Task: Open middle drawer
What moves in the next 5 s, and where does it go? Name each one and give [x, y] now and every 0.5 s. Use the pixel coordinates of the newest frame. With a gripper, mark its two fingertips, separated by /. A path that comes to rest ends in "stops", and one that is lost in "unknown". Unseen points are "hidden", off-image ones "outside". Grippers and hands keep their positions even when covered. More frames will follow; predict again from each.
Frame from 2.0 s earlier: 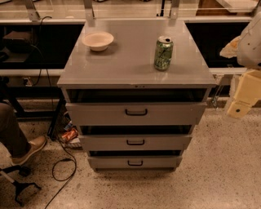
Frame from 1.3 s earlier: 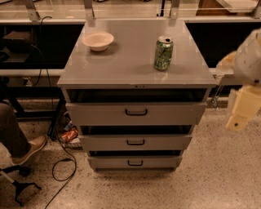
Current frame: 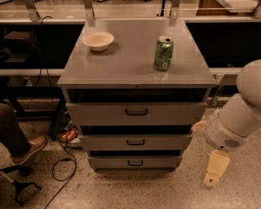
robot gripper: [192, 129]/[206, 186] [189, 135]/[204, 189] [184, 140]/[194, 190] [179, 141]/[187, 188] [179, 140]/[187, 186] [178, 137]/[185, 182] [175, 133]/[181, 176] [172, 133]/[176, 172] [170, 133]/[175, 172] [166, 133]/[172, 171] [162, 131]/[168, 168]

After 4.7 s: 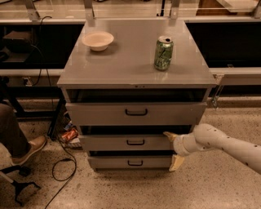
robot gripper: [164, 133]/[171, 171] [160, 130]/[167, 167] [157, 127]/[163, 163] [158, 126]/[164, 161] [159, 125]/[165, 160] [160, 127]/[165, 157] [163, 131]/[164, 149] [165, 136]/[165, 146] [166, 139]/[166, 149] [167, 140]/[167, 150] [168, 142]/[168, 151]

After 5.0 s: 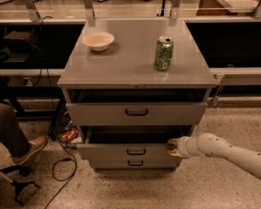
gray drawer with black handle: [136, 142] [136, 143] [136, 145] [136, 147] [137, 150] [137, 151] stops
robot gripper: [168, 142]/[168, 151] [169, 144]/[169, 154] [170, 146]/[170, 156] [172, 150]/[171, 160] [174, 155]/[173, 165] [175, 158]/[174, 168] [176, 160]/[175, 171] [176, 160]/[174, 172] [175, 160]/[174, 176] [177, 152]/[177, 187] [174, 147]/[175, 190]

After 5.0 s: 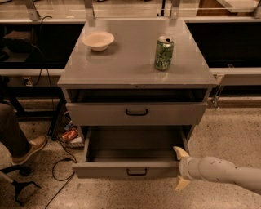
gray drawer with black handle: [137, 153] [137, 153] [137, 153] [137, 153] [137, 153] [137, 154] [137, 157] [137, 159] [137, 161] [137, 163] [137, 164]
robot gripper: [174, 147]/[175, 190] [173, 147]/[177, 189] [173, 147]/[178, 188] [173, 150]/[178, 185] [174, 159]/[175, 177] [175, 161]/[176, 175] [177, 166]/[177, 180] [179, 169]/[179, 183] [181, 173]/[181, 187] [185, 176]/[185, 190] [186, 178]/[186, 192]

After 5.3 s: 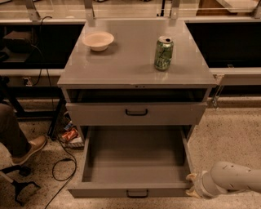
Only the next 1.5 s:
robot gripper: [186, 178]/[186, 192] [186, 178]/[186, 196] [191, 173]/[190, 205] [196, 168]/[195, 207]

